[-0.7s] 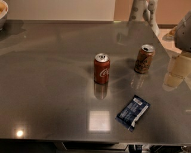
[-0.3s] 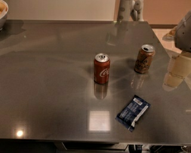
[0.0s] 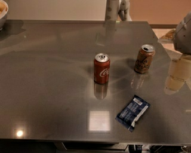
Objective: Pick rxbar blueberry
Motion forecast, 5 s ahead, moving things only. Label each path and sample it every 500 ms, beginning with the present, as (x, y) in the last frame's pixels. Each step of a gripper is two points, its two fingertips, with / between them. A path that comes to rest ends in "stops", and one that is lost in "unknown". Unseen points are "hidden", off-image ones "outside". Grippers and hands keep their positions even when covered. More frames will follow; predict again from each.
blue rxbar blueberry bar: (133, 113) (133, 113) (133, 113) (133, 113) (133, 113) (133, 113) (133, 113) (133, 113) (133, 113) (134, 112) (135, 107)
robot gripper: (158, 41)/(168, 93) (141, 56)/(164, 110) (131, 68)/(161, 121) (124, 79)/(158, 131) (121, 85)/(157, 134) (119, 88)/(157, 135) (116, 90)/(155, 137) (117, 93)/(152, 135) (120, 102)/(142, 128) (124, 107)/(135, 121) (125, 103)/(136, 116)

